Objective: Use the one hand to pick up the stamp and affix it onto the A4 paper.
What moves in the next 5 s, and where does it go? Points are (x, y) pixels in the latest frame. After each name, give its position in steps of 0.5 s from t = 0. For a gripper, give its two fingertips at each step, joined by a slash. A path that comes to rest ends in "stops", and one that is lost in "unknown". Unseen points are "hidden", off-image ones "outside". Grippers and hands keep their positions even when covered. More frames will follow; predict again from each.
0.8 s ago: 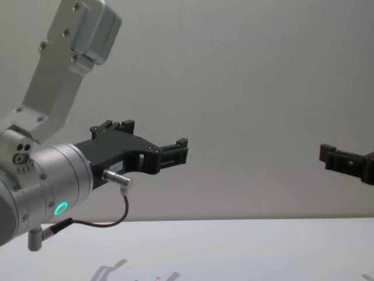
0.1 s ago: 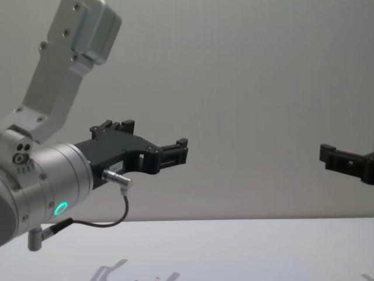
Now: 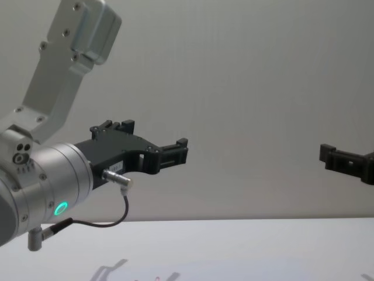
right gripper: (324, 152)/(373, 138) (324, 152)/(373, 138) (331, 164)/(373, 151) outside outside outside outside outside outside outside (340, 238)/(354, 232)

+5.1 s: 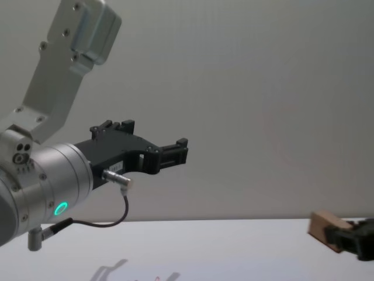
wooden block stamp: (330, 232) (285, 246) (264, 267) (259, 269) (262, 263) (275, 212) hidden hidden hidden hidden hidden
right gripper: (328, 234)/(342, 228) (283, 249)/(296, 242) (262, 268)/(275, 262) (258, 272)/(271, 266) (261, 266)/(273, 261) (274, 215)/(286, 210) outside outside outside outside outside

